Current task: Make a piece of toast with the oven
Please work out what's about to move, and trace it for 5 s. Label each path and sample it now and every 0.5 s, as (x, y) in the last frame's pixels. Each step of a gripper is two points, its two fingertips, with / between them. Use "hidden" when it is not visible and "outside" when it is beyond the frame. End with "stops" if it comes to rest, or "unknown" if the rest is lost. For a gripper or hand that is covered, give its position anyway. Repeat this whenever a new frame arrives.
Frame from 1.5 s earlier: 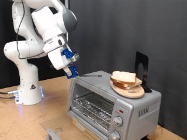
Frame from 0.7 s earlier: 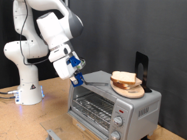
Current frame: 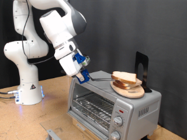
spatula with blue grip block: (88, 77) (90, 76) (91, 75) (92, 75) (93, 74) (95, 74) (98, 73) (103, 73) (107, 75) (111, 74) (112, 72)
slice of white bread: (124, 78) (125, 77) (126, 77) (127, 77) (127, 77) (128, 76) (129, 76) (129, 76) (129, 76) (129, 76) (129, 74)
gripper: (83, 80)/(85, 77) (85, 78)/(86, 75) (86, 77)/(87, 74) (86, 78)/(87, 74) (87, 77)/(89, 73) (90, 77)/(90, 73) (92, 76)/(93, 72) (97, 76)/(97, 72) (102, 77)/(102, 73) (107, 77)/(107, 73) (109, 75)/(109, 72)

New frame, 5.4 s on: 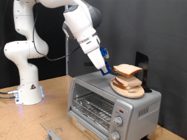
spatula with blue grip block: (110, 69) (107, 66) (94, 65) (84, 65) (71, 68) (57, 73) (52, 80) (46, 100) (49, 103) (53, 105) (65, 103)
slice of white bread: (127, 70) (124, 68) (112, 66) (102, 65) (89, 68) (75, 75) (71, 83) (64, 105) (67, 108) (71, 109) (82, 108)
gripper: (106, 72)/(105, 69) (102, 69)/(102, 66) (93, 68)/(93, 66) (79, 67)/(80, 64) (65, 71)/(67, 68) (50, 75)/(54, 71) (45, 84)/(49, 80) (39, 103)/(44, 99) (40, 106)/(44, 102) (47, 108)/(50, 103) (59, 106)/(61, 102)

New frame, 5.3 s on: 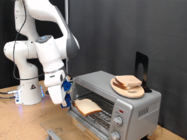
spatula with blue grip block: (71, 102) (63, 104) (53, 104) (56, 98) (64, 95) (74, 96) (69, 100) (66, 101) (70, 99) (73, 98) (73, 96)
slice of white bread: (87, 107) (81, 108) (72, 110) (76, 104) (84, 102) (93, 104) (91, 107) (91, 108) (96, 106) (99, 105) (101, 104)
gripper: (65, 104)/(66, 100) (59, 106)/(59, 101) (47, 107)/(48, 102) (50, 101)/(51, 97) (60, 97)/(60, 94) (70, 98)/(68, 95) (66, 103)/(63, 100) (62, 103)/(60, 100) (66, 101)/(64, 98) (75, 98)/(73, 96) (68, 99)/(65, 95)

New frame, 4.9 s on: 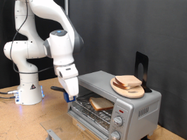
spatula with blue grip block: (74, 97) (67, 94) (60, 90) (55, 81) (54, 67) (69, 64) (84, 60) (96, 60) (100, 67) (101, 72) (101, 74)
gripper: (71, 99)/(68, 95) (60, 97)/(58, 93) (58, 94)/(57, 91) (52, 84)/(52, 81) (48, 72)/(48, 70) (64, 66)/(63, 63) (82, 63)/(80, 60) (95, 61)/(93, 59) (100, 70)/(98, 67) (98, 75)/(95, 72) (99, 77)/(94, 72)

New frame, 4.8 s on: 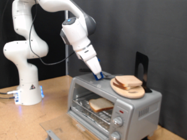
gripper: (99, 77)/(94, 72) (100, 77)/(94, 73) (103, 76)/(96, 74) (106, 69)/(99, 67) (103, 67)/(96, 64) (87, 67)/(82, 62) (81, 65)/(76, 61) (62, 63)/(59, 59) (59, 64)/(58, 55) (55, 65)/(56, 51) (45, 67)/(47, 50)

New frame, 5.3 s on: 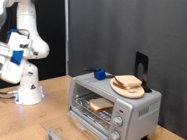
glass oven door with grey handle: (72, 132) (72, 132) (72, 132) (72, 132) (72, 131) (72, 130) (72, 127) (78, 117) (86, 109) (91, 106) (91, 106)
gripper: (33, 73)/(37, 56) (30, 73)/(34, 55) (26, 89)/(33, 72) (28, 109)/(36, 92) (30, 127)/(39, 110) (43, 131)/(50, 114) (51, 118)/(54, 101) (58, 103)/(59, 85) (71, 92)/(71, 74) (75, 84)/(76, 67) (58, 88)/(62, 71)

